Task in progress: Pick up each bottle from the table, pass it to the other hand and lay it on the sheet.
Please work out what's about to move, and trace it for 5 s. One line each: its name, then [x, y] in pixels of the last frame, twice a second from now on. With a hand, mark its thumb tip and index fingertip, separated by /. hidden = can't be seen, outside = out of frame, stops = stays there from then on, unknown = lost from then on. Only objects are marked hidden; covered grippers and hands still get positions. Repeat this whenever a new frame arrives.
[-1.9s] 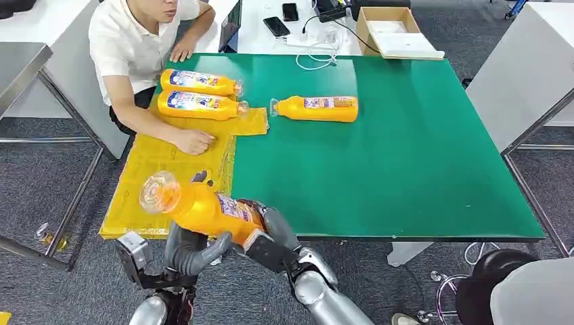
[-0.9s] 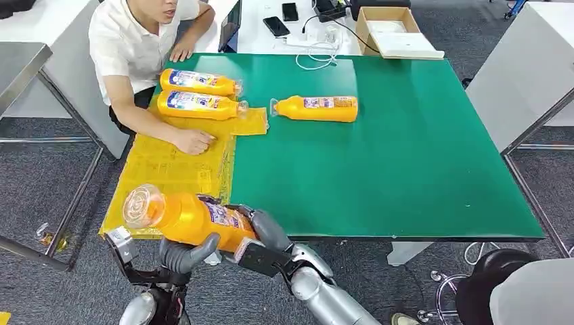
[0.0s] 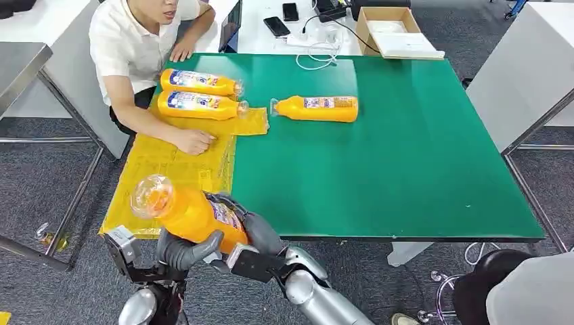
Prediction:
orange detergent bottle: [193, 215] [170, 189] [173, 173] [176, 183] [177, 181] [185, 184] [194, 188] [197, 190] stops
orange detergent bottle: [317, 109] [317, 109] [317, 109] [317, 109] [315, 109] [315, 110] [317, 111] [317, 112] [316, 110] [318, 115] [319, 145]
white cup with black lid: hidden hidden [534, 154] [481, 152] [488, 150] [498, 153] [520, 143] [544, 122] hidden hidden hidden
left robot hand: [220, 233]/[203, 192] [204, 203]/[184, 168] [198, 186]/[155, 154] [201, 195]/[180, 163] [204, 192]/[185, 160] [207, 202]/[198, 160] [212, 211]/[212, 162] [221, 210]/[212, 161] [216, 203]/[184, 156] [193, 195]/[140, 151] [187, 203]/[131, 158]
right robot hand: [212, 260]/[209, 195] [201, 280]/[207, 198] [200, 283]/[214, 199] [203, 274]/[227, 190] [206, 271]/[235, 187] [211, 266]/[241, 182] [215, 262]/[247, 179] [219, 260]/[256, 180] [240, 255]/[291, 179] [275, 242]/[341, 174] [293, 232]/[339, 174]
seated person's hand, left in image: [214, 137]/[209, 144] [214, 137]/[209, 144] [214, 137]/[209, 144] [214, 136]/[208, 143] [213, 136]/[207, 143] [214, 137]/[208, 144] [216, 138]/[210, 145] [217, 138]/[211, 145] [230, 127]/[230, 128] [262, 111]/[269, 103] [261, 136]/[262, 142]
bystander's hand with red bracelet: outside outside [537, 114]/[493, 119] [483, 121]/[443, 124] [489, 119]/[450, 125] [499, 124]/[461, 131] [525, 116]/[482, 122] [556, 99]/[503, 101] outside outside outside

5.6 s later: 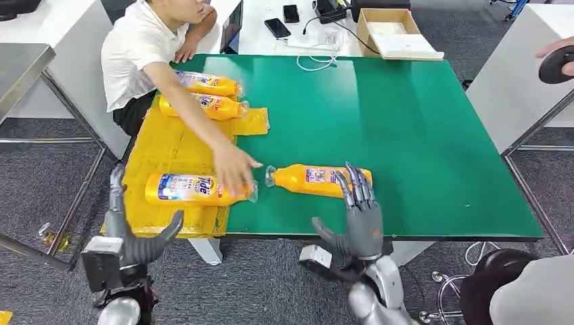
orange detergent bottle: [198, 189] [194, 142] [190, 123] stops
orange detergent bottle: [321, 180] [321, 181] [321, 181] [321, 181] [323, 180] [326, 178] [319, 177] [297, 177] [253, 186] [207, 204] [194, 210]
round black lid: [561, 65] [534, 72] [514, 75] [502, 88] [506, 91] [510, 93] hidden hidden hidden hidden hidden
left robot hand: [180, 213]/[120, 167] [202, 208]/[151, 158] [212, 209]/[163, 156] [222, 211]/[178, 155] [225, 207]/[181, 151] [228, 203]/[185, 147] [228, 208]/[185, 153] [228, 230]/[194, 173] [223, 243]/[192, 189] [222, 242]/[192, 178] [220, 241]/[196, 166]
right robot hand: [315, 220]/[337, 173] [336, 206]/[347, 159] [341, 203]/[358, 159] [346, 203]/[361, 159] [347, 201]/[359, 163] [348, 200]/[358, 167] [343, 198]/[351, 171] [323, 207]/[331, 175] [283, 222]/[293, 179] [246, 236]/[256, 187] [229, 241]/[239, 191]
seated person's hand, left in image: [261, 165]/[253, 189] [230, 141]/[225, 154] [218, 122]/[215, 135] [187, 160]/[179, 171] [181, 161]/[173, 171] [174, 162]/[167, 171] stops
bystander's other hand: [563, 69]/[537, 56] [530, 77]/[511, 64] [509, 79]/[496, 65] [499, 92]/[482, 80] [503, 92]/[490, 79] [507, 92]/[499, 78] outside outside outside outside outside

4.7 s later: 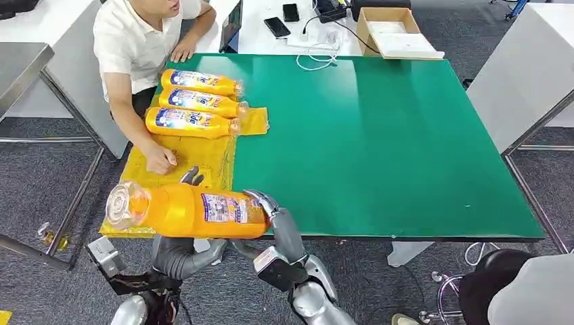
orange detergent bottle: [191, 212] [196, 209] [186, 214] [176, 218] [173, 219] [169, 197] [170, 175] [196, 175] [199, 181] [202, 187] [206, 188]
white cup with black lid: hidden hidden hidden hidden hidden hidden hidden [502, 181] [481, 185] [511, 175] [544, 152]
left robot hand: [224, 241]/[196, 168] [218, 242]/[196, 164] [215, 240]/[189, 176] [213, 239]/[182, 187] [212, 239]/[181, 191] [199, 213]/[178, 178] [196, 189]/[157, 164] [209, 194]/[187, 159] [214, 201]/[204, 163] [217, 205]/[211, 165] [223, 203]/[219, 155]
right robot hand: [234, 242]/[244, 191] [225, 241]/[235, 190] [221, 245]/[229, 194] [218, 250]/[222, 197] [212, 261]/[221, 196] [204, 282]/[219, 193] [212, 264]/[244, 182] [206, 271]/[231, 187] [203, 273]/[226, 187] [201, 272]/[222, 187] [199, 273]/[222, 189]
seated person's hand, left in image: [176, 162]/[170, 169] [176, 162]/[170, 169] [176, 162]/[170, 169] [176, 162]/[170, 169] [176, 162]/[170, 169] [160, 159]/[153, 167] [140, 158]/[128, 166] [124, 165]/[110, 166] [127, 168]/[114, 172] [127, 170]/[115, 174] [131, 170]/[119, 174]
bystander's hand with red bracelet: outside outside outside outside outside outside outside [502, 144]/[460, 148] [479, 152]/[440, 157] [509, 144]/[466, 150] [556, 127]/[507, 131]

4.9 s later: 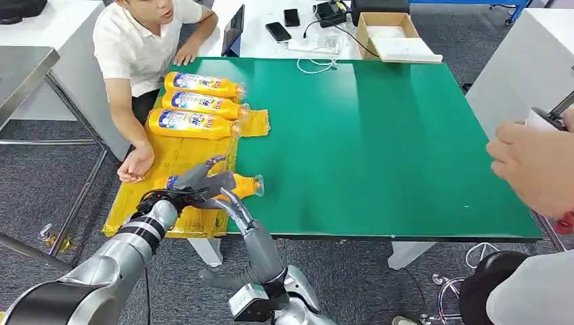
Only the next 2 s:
left robot hand: [224, 205]/[223, 157] [221, 194]/[204, 147] [190, 177]/[161, 138] [167, 199]/[128, 157] [180, 229]/[137, 177]
right robot hand: [199, 274]/[222, 189] [199, 271]/[222, 188] [204, 269]/[236, 187] [245, 253]/[305, 177] [331, 222]/[414, 177]
seated person's hand, left in image: [131, 170]/[119, 174] [129, 171]/[117, 175] [130, 168]/[118, 174] [121, 118]/[117, 132] [169, 44]/[177, 53]
bystander's hand with red bracelet: [552, 130]/[498, 131] [572, 117]/[544, 130] outside outside outside

